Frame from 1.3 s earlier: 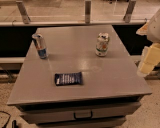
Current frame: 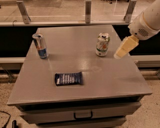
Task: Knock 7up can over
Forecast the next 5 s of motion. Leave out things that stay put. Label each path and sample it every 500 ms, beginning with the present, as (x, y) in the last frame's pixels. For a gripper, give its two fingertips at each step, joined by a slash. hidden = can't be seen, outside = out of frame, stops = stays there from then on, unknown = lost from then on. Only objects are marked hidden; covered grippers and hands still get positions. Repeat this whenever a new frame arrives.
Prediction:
white and green 7up can: (102, 45) (102, 45) (102, 45) (103, 44) (102, 41) (101, 38) (101, 39) (101, 43) (101, 47) (100, 49) (99, 50)
robot gripper with yellow fingers: (116, 57)/(128, 27) (106, 53)/(121, 30) (99, 50)/(113, 33) (97, 46)/(104, 37) (96, 43)/(99, 37) (96, 40)/(98, 35) (96, 42)/(97, 37) (97, 46)/(98, 40) (96, 50)/(97, 44) (96, 52)/(97, 46) (95, 54)/(96, 47)

